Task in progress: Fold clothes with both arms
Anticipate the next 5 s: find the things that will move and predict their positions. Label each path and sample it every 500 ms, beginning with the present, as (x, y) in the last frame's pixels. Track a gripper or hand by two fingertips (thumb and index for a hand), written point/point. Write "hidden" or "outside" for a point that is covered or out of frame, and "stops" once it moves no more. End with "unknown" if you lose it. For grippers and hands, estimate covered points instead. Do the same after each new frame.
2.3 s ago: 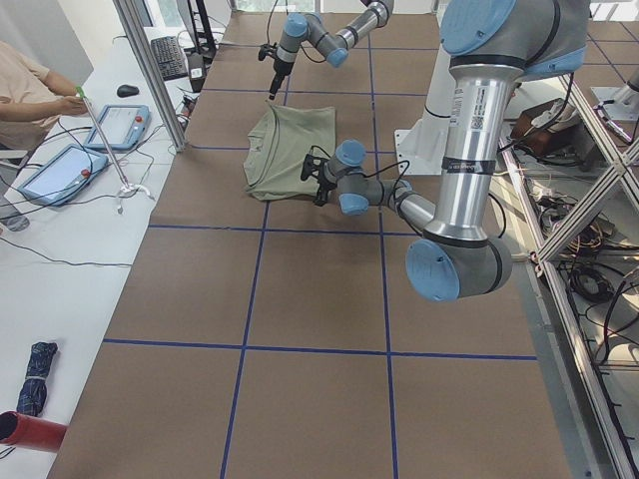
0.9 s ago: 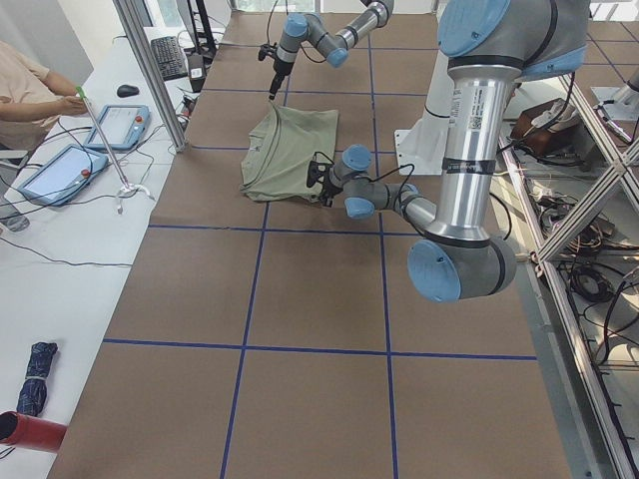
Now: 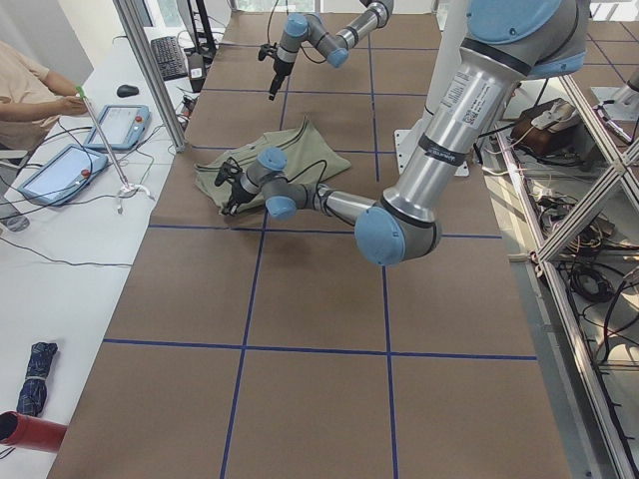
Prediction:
olive green shirt: (273, 167) (255, 182) (253, 185) (253, 185) (253, 185) (253, 185) (253, 185) (265, 175) (278, 166) (289, 158) (289, 158)
robot's left gripper: (226, 214)/(226, 213) (191, 215)/(193, 213) (206, 206)/(218, 189) (214, 204)/(227, 187) (216, 204)/(229, 187) (217, 207)/(230, 189) (218, 208)/(231, 190) (223, 208)/(235, 190) (226, 208)/(239, 189) stops
robot's right gripper: (272, 100)/(278, 90) (272, 102)/(279, 92) (264, 116)/(274, 108) (265, 138)/(273, 131) (273, 145)/(278, 139) (276, 147)/(280, 142) (278, 145)/(278, 145) (288, 137)/(288, 137) (321, 125)/(321, 125) (330, 126)/(332, 122) (324, 133)/(328, 121)

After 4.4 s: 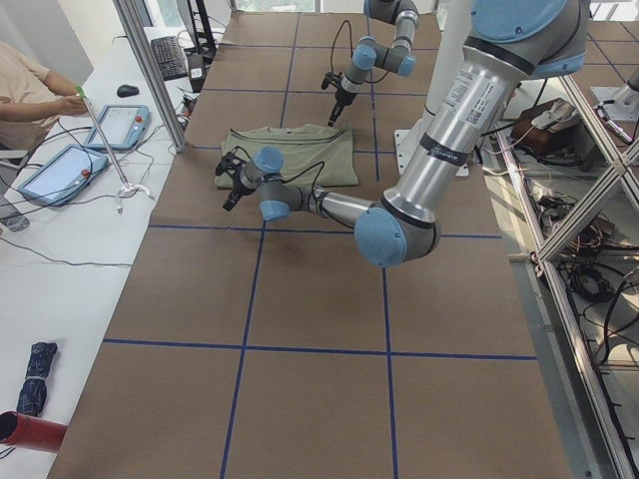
robot's left gripper: (226, 206)/(239, 188) (227, 205)/(239, 187) (227, 205)/(239, 187) (228, 207)/(240, 188) (229, 207)/(241, 189) (229, 207)/(241, 189) (230, 207)/(242, 189) (232, 207)/(244, 189) (234, 206)/(246, 187) (255, 191)/(264, 170) (321, 173)/(323, 151)
robot's right gripper: (330, 126)/(331, 123) (325, 131)/(328, 120) (325, 139)/(324, 128) (327, 141)/(326, 132) (330, 143)/(328, 134) (331, 143)/(330, 136) (329, 133)/(329, 133) (333, 120)/(333, 119) (332, 124)/(332, 113) (326, 121)/(327, 111) (327, 108)/(332, 103)

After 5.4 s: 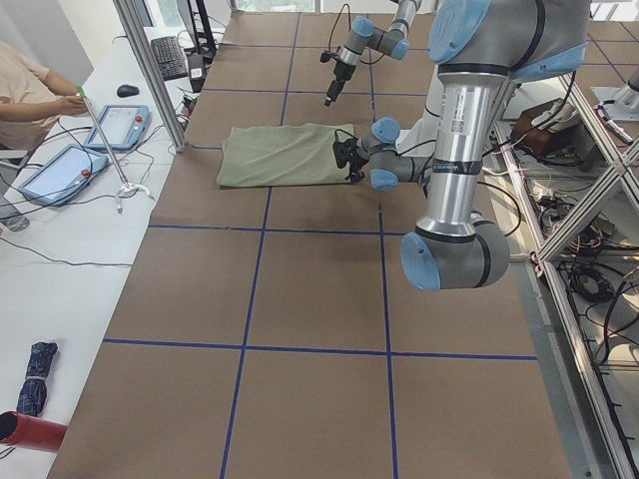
olive green shirt: (289, 156) (289, 156) (289, 156) (289, 156) (289, 156) (287, 156) (286, 156) (286, 156) (286, 156) (290, 154) (302, 148)
human hand on the left: (80, 89)/(82, 95) (80, 89)/(82, 95) (80, 89)/(82, 95) (80, 89)/(82, 95) (80, 89)/(82, 95) (34, 52)/(35, 50) (1, 25)/(1, 17) outside outside outside outside
robot's left gripper: (347, 179)/(342, 158) (352, 184)/(346, 166) (358, 184)/(352, 166) stops
robot's right gripper: (327, 107)/(332, 102) (327, 107)/(332, 102) (327, 107)/(332, 103) (327, 107)/(332, 103) (327, 107)/(333, 103) (328, 110)/(335, 106) (338, 123)/(347, 119) (341, 132)/(350, 126) (340, 137)/(348, 131) (341, 137)/(346, 133) (342, 133)/(343, 133)

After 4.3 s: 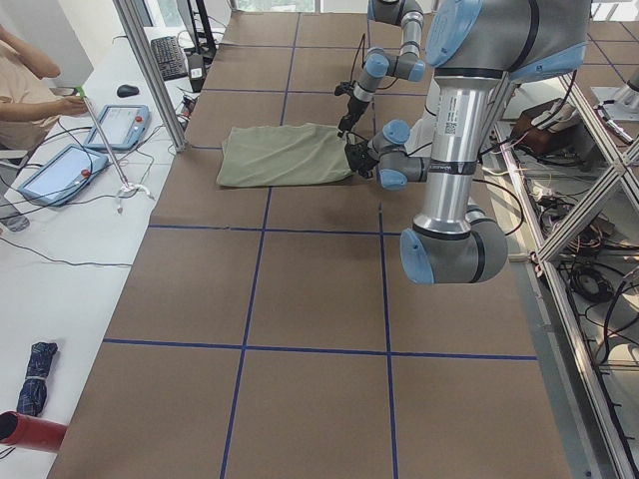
olive green shirt: (286, 156) (297, 150) (309, 145) (319, 142) (321, 146) (317, 148) (314, 150) stops
robot's left gripper: (355, 170)/(354, 169) (355, 170)/(355, 170) (358, 159)/(357, 159) (377, 119)/(377, 118) (356, 121)/(356, 120) (311, 145)/(311, 144) (295, 155)/(295, 155) (290, 159)/(290, 158) (288, 161)/(287, 160) (286, 164)/(286, 158) (278, 166)/(284, 147)
robot's right gripper: (340, 137)/(347, 132) (342, 136)/(343, 135) (345, 119)/(345, 119) (361, 86)/(361, 85) (351, 95)/(351, 94) (327, 109)/(327, 109) (312, 118)/(313, 117) (304, 117)/(305, 117) (299, 123)/(300, 122) (291, 127)/(297, 122) (295, 115)/(304, 105)

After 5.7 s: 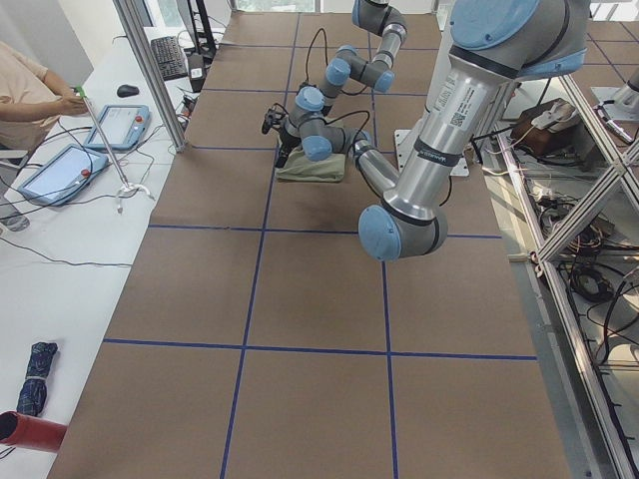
robot's right gripper: (307, 137)/(313, 123) (301, 137)/(306, 121) (283, 125)/(288, 108) (276, 121)/(280, 106) (280, 126)/(287, 113) (288, 132)/(294, 119) (293, 131)/(297, 124) (295, 128)/(296, 127) (293, 126)/(293, 126) (289, 124)/(289, 123) (283, 125)/(288, 115)

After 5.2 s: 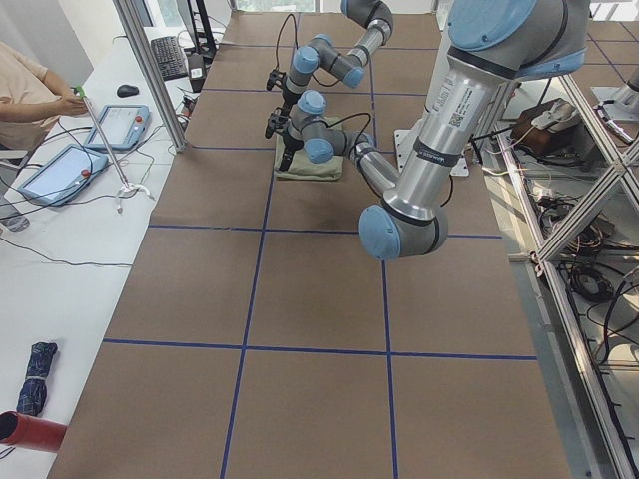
robot's left gripper: (282, 170)/(287, 151) (286, 175)/(288, 157) (291, 172)/(292, 161) (297, 171)/(298, 163) (294, 169)/(294, 169) (285, 175)/(285, 174) (284, 179)/(285, 173) (281, 176)/(290, 159) (262, 205)/(280, 189) (267, 271)/(289, 249) (285, 312)/(302, 282)
robot's right gripper: (281, 123)/(287, 110) (282, 117)/(287, 102) (282, 116)/(288, 102) (282, 116)/(288, 101) (282, 116)/(288, 101) (283, 116)/(288, 101) (283, 116)/(288, 101) (288, 93)/(291, 79) (299, 45)/(297, 31) (320, 10)/outside (336, 6)/outside

